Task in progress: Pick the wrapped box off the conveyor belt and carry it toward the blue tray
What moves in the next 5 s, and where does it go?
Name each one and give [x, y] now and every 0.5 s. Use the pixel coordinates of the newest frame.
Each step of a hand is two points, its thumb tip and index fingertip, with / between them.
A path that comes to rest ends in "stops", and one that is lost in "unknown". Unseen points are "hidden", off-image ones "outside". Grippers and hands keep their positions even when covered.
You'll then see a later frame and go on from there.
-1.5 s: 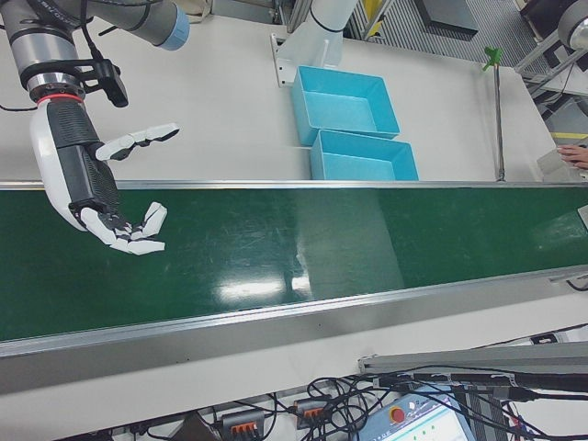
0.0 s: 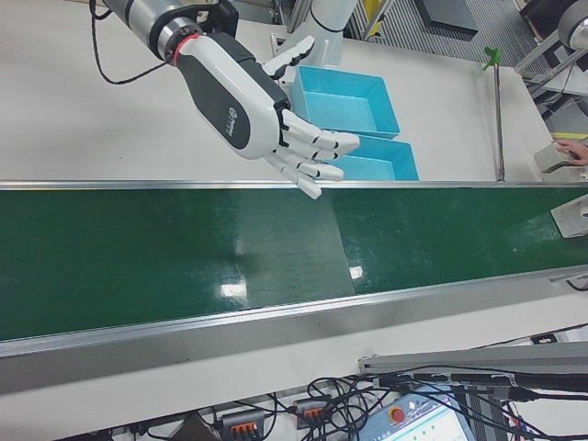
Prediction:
grey wrapped box with round hole: [573, 217] [569, 215] [564, 214] [560, 212] [555, 212] [548, 212] [539, 212] [528, 213] [517, 213] [505, 213] [492, 213]
white five-fingered robot hand: [312, 39]/[358, 141] [353, 84]/[391, 181] [393, 129]/[424, 220] [407, 148]/[436, 238] [413, 158]/[441, 250] [414, 163]/[441, 254] [413, 166]/[439, 256] [413, 166]/[439, 256] [413, 166]/[439, 256] [408, 165]/[434, 259] [404, 163]/[428, 263]

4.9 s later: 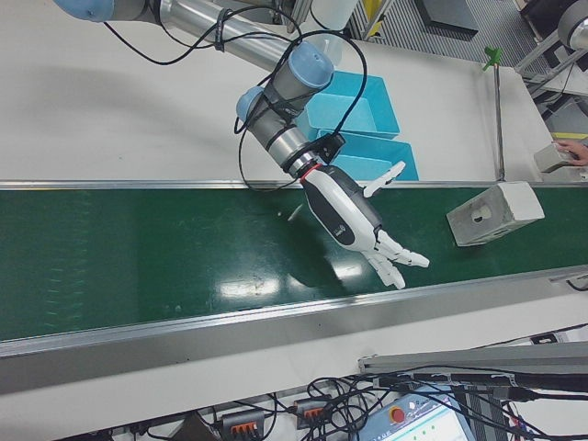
grey wrapped box with round hole: [495, 213] [482, 214] [470, 215] [456, 215] [442, 215] [430, 210] [419, 204] [409, 197] [407, 183] [412, 141] [417, 96]
white five-fingered robot hand: [403, 164]/[428, 264] [405, 162]/[429, 262] [407, 161]/[430, 260] [409, 162]/[430, 258] [411, 163]/[430, 256] [403, 168]/[425, 246] [393, 173]/[421, 234] [384, 176]/[416, 222] [378, 165]/[410, 205] [383, 126]/[413, 162] [390, 84]/[417, 118]
human hand: [569, 163]/[558, 149] [569, 163]/[558, 149] [569, 163]/[558, 149] [569, 163]/[558, 149] [569, 163]/[558, 149] [569, 163]/[558, 149] [569, 163]/[558, 149] [568, 162]/[557, 148] [564, 158]/[555, 139] [568, 145]/[561, 131] [574, 131]/[567, 123]

